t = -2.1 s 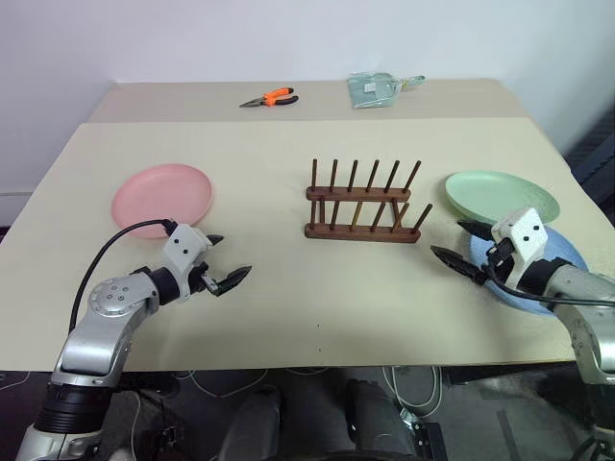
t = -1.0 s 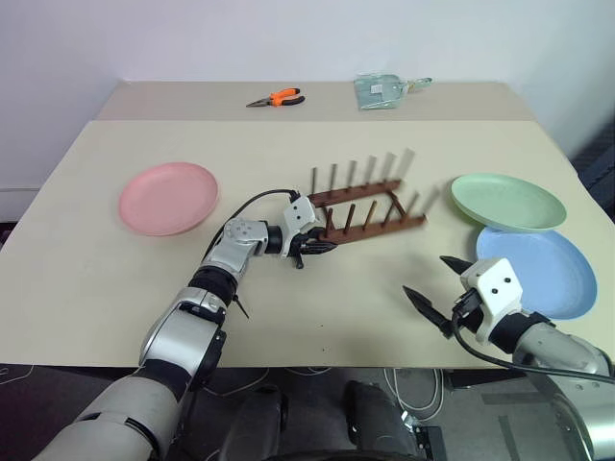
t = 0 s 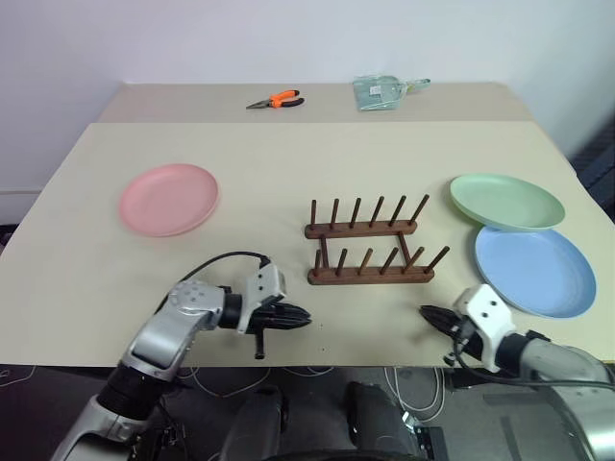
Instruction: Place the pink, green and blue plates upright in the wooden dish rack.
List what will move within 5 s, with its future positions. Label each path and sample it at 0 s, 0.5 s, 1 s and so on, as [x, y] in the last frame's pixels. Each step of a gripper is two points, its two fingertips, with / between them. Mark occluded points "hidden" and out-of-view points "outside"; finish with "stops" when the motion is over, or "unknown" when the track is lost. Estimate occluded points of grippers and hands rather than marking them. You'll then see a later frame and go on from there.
wooden dish rack: [372, 245] [363, 207] [358, 202] stops
pink plate: [166, 200] [166, 200] [166, 200] [166, 200] [226, 150] [319, 95] [360, 101] [415, 109] [428, 124] [427, 142] [426, 151]
left gripper: [309, 315]/[311, 321] [319, 247]/[322, 251] [205, 188]/[238, 190] [140, 220]/[143, 226] [194, 175]/[198, 180] [262, 105]/[267, 109] [286, 139]/[294, 151] [301, 220]/[319, 250] [318, 234]/[335, 267] [314, 229]/[333, 262] [311, 230]/[329, 262]
right gripper: [422, 306]/[419, 310] [403, 241]/[399, 244] [389, 228]/[359, 260] [360, 215]/[336, 253] [349, 186]/[327, 231] [331, 150]/[322, 188] [356, 150]/[356, 159] [418, 123]/[408, 128] [428, 128]/[420, 129] [425, 141]/[417, 146] [429, 151]/[416, 161]

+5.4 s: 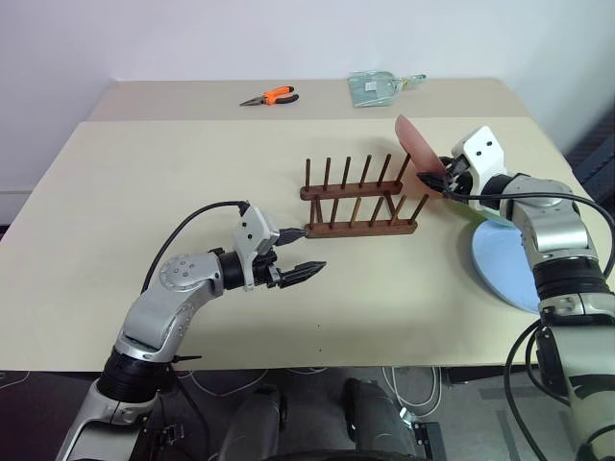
pink plate: [425, 158] [455, 96] [454, 86] [431, 137] [418, 167] stops
green plate: [515, 197] [517, 196] [518, 195] [518, 195] [518, 195] [516, 188] [528, 166] [555, 48] [397, 98] [386, 124] [394, 128]
left gripper: [308, 231]/[327, 262] [308, 232]/[326, 263] [307, 231]/[325, 263] [307, 230]/[325, 261] [306, 230]/[324, 262] [313, 230]/[330, 262] [305, 231]/[323, 263] [270, 214]/[291, 243] [246, 218]/[267, 244] [253, 222]/[274, 249] [254, 223]/[275, 249]
right gripper: [431, 159]/[416, 174] [469, 95]/[459, 101] [476, 81]/[466, 82] [467, 113]/[447, 114] [548, 96]/[515, 98] [499, 204]/[485, 219] [518, 174]/[510, 180] [561, 49]/[553, 50] [409, 92]/[402, 93] [394, 115]/[386, 116] [399, 118]/[391, 119]

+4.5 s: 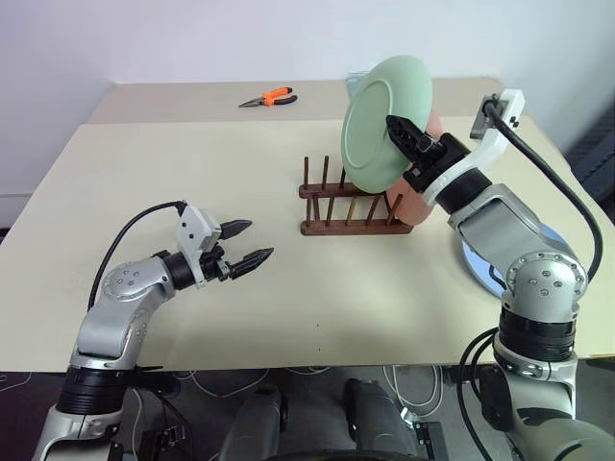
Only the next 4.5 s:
green plate: [386, 124] [394, 128] [389, 143] [377, 165] stops
blue plate: [524, 260] [524, 260] [526, 262] [529, 265] [528, 255] [538, 227] [387, 79] [324, 109] [318, 161] [327, 168]
left gripper: [253, 222]/[274, 249] [254, 223]/[275, 249] [263, 225]/[283, 252] [278, 229]/[295, 258] [332, 253]/[345, 291] [322, 249]/[335, 285] [255, 224]/[275, 252] [239, 219]/[261, 245] [242, 221]/[264, 246] [238, 228]/[259, 253]
right gripper: [394, 115]/[386, 116] [399, 118]/[391, 119] [455, 125]/[432, 132] [548, 134]/[499, 149] [492, 261]/[456, 277] [498, 229]/[490, 233] [402, 38]/[394, 39] [331, 61]/[323, 63] [322, 95]/[314, 98] [506, 124]/[458, 146]

